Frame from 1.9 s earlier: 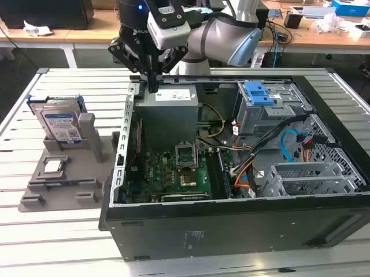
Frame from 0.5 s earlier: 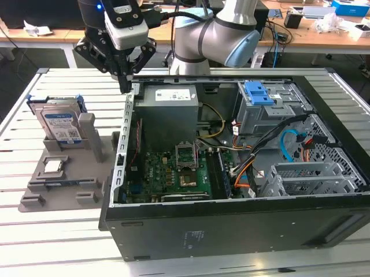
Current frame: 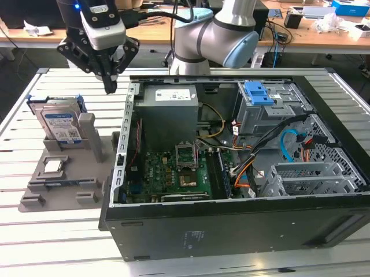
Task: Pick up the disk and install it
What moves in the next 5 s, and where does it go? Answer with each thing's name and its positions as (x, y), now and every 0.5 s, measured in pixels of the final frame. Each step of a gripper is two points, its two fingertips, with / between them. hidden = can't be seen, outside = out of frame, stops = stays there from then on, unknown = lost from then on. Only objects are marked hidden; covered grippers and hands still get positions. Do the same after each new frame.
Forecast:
gripper: (117, 91)/(117, 91) (106, 91)/(106, 91) (97, 91)/(97, 91) (88, 91)/(87, 91) (79, 92)/(78, 92) (68, 92)/(67, 92) (60, 92)/(60, 92) (52, 92)/(51, 92) (44, 92)/(44, 92) (35, 92)/(35, 92) (28, 89)/(28, 89)

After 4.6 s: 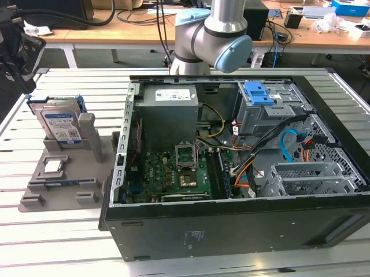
gripper: (33, 92)/(33, 92) (28, 89)/(28, 89) (24, 86)/(24, 86) stops

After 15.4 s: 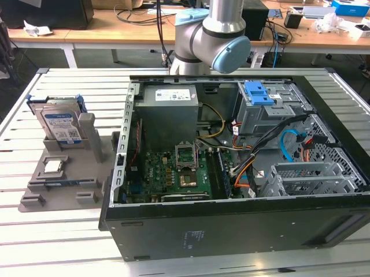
gripper: (15, 88)/(15, 88) (15, 88)/(15, 88) (15, 88)/(15, 88) (15, 88)/(15, 88) (15, 88)/(15, 88) (15, 87)/(15, 87) (15, 87)/(15, 87) (16, 87)/(15, 87) (16, 87)/(15, 87) (19, 79)/(10, 94) (20, 79)/(10, 94)

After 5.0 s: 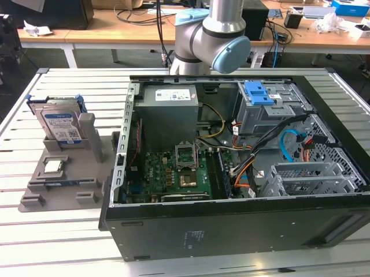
gripper: (20, 79)/(10, 94) (22, 80)/(10, 95) (28, 80)/(16, 94) (32, 76)/(21, 90) (33, 77)/(22, 91) (35, 78)/(23, 92) (36, 80)/(25, 94) (38, 82)/(27, 96) (39, 84)/(28, 98) (41, 86)/(30, 100) (43, 89)/(33, 102)

